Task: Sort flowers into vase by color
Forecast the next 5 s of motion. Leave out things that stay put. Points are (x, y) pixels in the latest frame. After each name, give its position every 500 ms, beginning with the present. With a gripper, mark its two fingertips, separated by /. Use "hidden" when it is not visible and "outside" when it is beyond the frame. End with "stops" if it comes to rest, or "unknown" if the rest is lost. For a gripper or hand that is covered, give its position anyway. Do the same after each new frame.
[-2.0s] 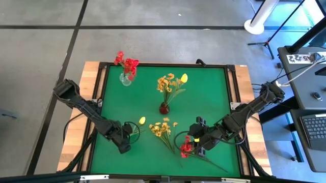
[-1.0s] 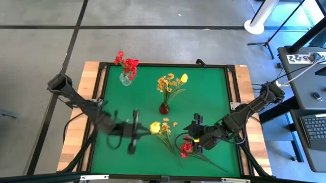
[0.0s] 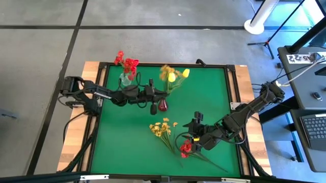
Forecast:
yellow tulip: (169, 90) (162, 94) (159, 95) (149, 97) (134, 106) (125, 120) (122, 128) (120, 134) stops
dark red vase: (163, 105) (168, 108) (169, 109) (165, 108) stops
orange-yellow flower bunch: (167, 82) (171, 87) stops
robot's left gripper: (169, 95)/(169, 95) (169, 98)/(169, 99) (168, 97)/(168, 97) (155, 99)/(155, 99) (136, 117)/(136, 117) (119, 128)/(120, 129) (122, 125)/(123, 130) (153, 109)/(154, 114) (173, 101)/(174, 107) (169, 104)/(172, 109) (167, 102)/(171, 107)
robot's right gripper: (182, 136)/(183, 127) (182, 136)/(183, 127) (182, 135)/(183, 127) (178, 118)/(182, 112) (174, 117)/(178, 111) (174, 117)/(178, 111) (175, 117)/(178, 111) (176, 125)/(180, 118) (186, 131)/(189, 123) stops

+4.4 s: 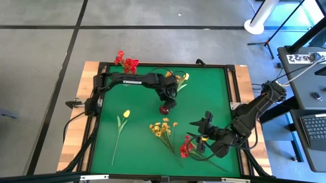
dark red vase: (165, 108) (163, 108) (162, 108) (161, 108) (160, 109) (156, 106) (149, 104) (141, 102) (135, 101) stops
orange-yellow flower bunch: (171, 87) (170, 87) (169, 86) (169, 86) (171, 89) (175, 89) (182, 84) (178, 84) (152, 83) (136, 86) (127, 86)
yellow tulip: (178, 89) (176, 89) (175, 88) (174, 89) (176, 91) (178, 93) (185, 86) (183, 86) (158, 84) (143, 87) (135, 89)
robot's left gripper: (169, 103)/(172, 108) (168, 103)/(172, 108) (164, 96)/(168, 102) (163, 98)/(166, 105) (163, 100)/(165, 104) (164, 98)/(164, 99) (169, 92)/(169, 92) (161, 93)/(161, 93) (144, 100)/(144, 101) (138, 104)/(138, 104) (133, 104)/(133, 104)
robot's right gripper: (187, 133)/(190, 124) (187, 133)/(190, 125) (187, 133)/(190, 125) (187, 133)/(189, 124) (187, 133)/(190, 124) (187, 133)/(190, 124) (187, 133)/(190, 124) (188, 133)/(190, 124) (187, 128)/(190, 119) (165, 111)/(167, 103) (149, 96)/(151, 88)

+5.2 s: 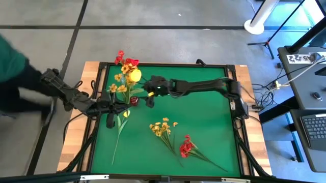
dark red vase: (134, 101) (134, 100) (135, 100) (145, 101) (158, 104) (162, 105) (164, 105) (163, 105) (158, 107) (162, 104) (167, 99)
orange-yellow flower bunch: (124, 85) (124, 86) (123, 87) (123, 88) (124, 88) (124, 88) (124, 88) (124, 89) (123, 91) (125, 89) (132, 87)
yellow tulip: (131, 89) (131, 90) (131, 91) (131, 92) (131, 92) (131, 92) (131, 93) (131, 93) (131, 95) (133, 93) (139, 91)
robot's right gripper: (140, 96)/(142, 87) (132, 100)/(136, 91) (135, 101)/(139, 93) (150, 105)/(154, 97) (159, 107)/(161, 101) (158, 109)/(159, 101) (159, 109)/(160, 103) (152, 106)/(153, 101) (145, 112)/(145, 107) (153, 109)/(153, 104) (161, 96)/(162, 92)

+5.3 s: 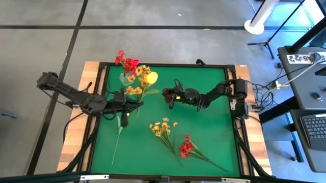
dark red vase: (168, 96) (167, 98) (166, 102) (166, 101) (165, 101) (163, 99) (161, 98) (159, 99) (159, 100) (158, 102) (159, 104)
orange-yellow flower bunch: (139, 86) (149, 81) (161, 78) (164, 77) (164, 77) (165, 78) (164, 81) (162, 82) (162, 83) (162, 83) (165, 86)
yellow tulip: (146, 90) (157, 84) (167, 80) (171, 78) (171, 78) (173, 80) (170, 82) (168, 82) (169, 84) (170, 85) (171, 88)
robot's left gripper: (143, 104)/(143, 104) (158, 95)/(158, 95) (168, 90)/(168, 90) (168, 87)/(168, 87) (167, 87)/(168, 87) (168, 90)/(168, 90) (161, 92)/(161, 92) (161, 94)/(161, 94) (163, 96)/(163, 96) stops
robot's right gripper: (162, 94)/(164, 90) (160, 97)/(162, 93) (159, 100)/(161, 95) (159, 100)/(160, 96) (159, 100)/(160, 96) (156, 97)/(157, 92) (154, 94)/(156, 90) (153, 97)/(155, 93) (154, 99)/(156, 94) (154, 106)/(157, 97) (161, 108)/(164, 99)

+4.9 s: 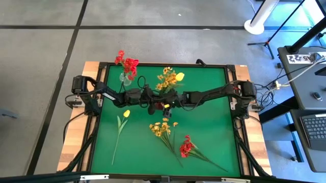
orange-yellow flower bunch: (165, 85) (168, 88) (171, 89) (171, 89) (167, 88) (164, 86) (158, 87) stops
yellow tulip: (171, 87) (172, 88) (174, 88) (175, 88) (172, 86) (169, 85) (162, 83) (162, 85) (165, 87) stops
robot's left gripper: (163, 97)/(163, 98) (162, 99)/(163, 103) (162, 99)/(163, 105) (165, 99)/(167, 105) (162, 100)/(164, 106) (159, 94)/(162, 99) (157, 92)/(162, 101) (155, 93)/(160, 103) (152, 94)/(157, 104) (135, 103)/(139, 112) (112, 122)/(119, 130)
robot's right gripper: (159, 108)/(162, 99) (165, 110)/(168, 101) (168, 110)/(171, 101) (172, 108)/(176, 99) (173, 108)/(177, 99) (173, 108)/(177, 99) (172, 108)/(176, 99) (172, 108)/(176, 99) (172, 108)/(176, 99) (172, 108)/(177, 99) (177, 108)/(181, 99)

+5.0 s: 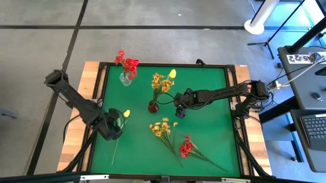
yellow tulip: (120, 134) (120, 134) (120, 134) (122, 129) (131, 124) (150, 131) (157, 103) (153, 89) (143, 87) (147, 86) (150, 88)
robot's left gripper: (112, 122)/(119, 130) (112, 128)/(120, 135) (115, 131)/(121, 137) (120, 129)/(120, 129) (130, 123)/(130, 124) (149, 140)/(149, 140) (162, 103)/(162, 103) (152, 89)/(152, 89) (143, 89)/(143, 89) (148, 88)/(148, 88) (151, 90)/(151, 92)
robot's right gripper: (177, 108)/(181, 99) (178, 108)/(183, 99) (181, 108)/(187, 98) (184, 111)/(190, 101) (189, 113)/(195, 102) (186, 142)/(185, 127) (187, 141)/(185, 126) (184, 134)/(183, 120) stops

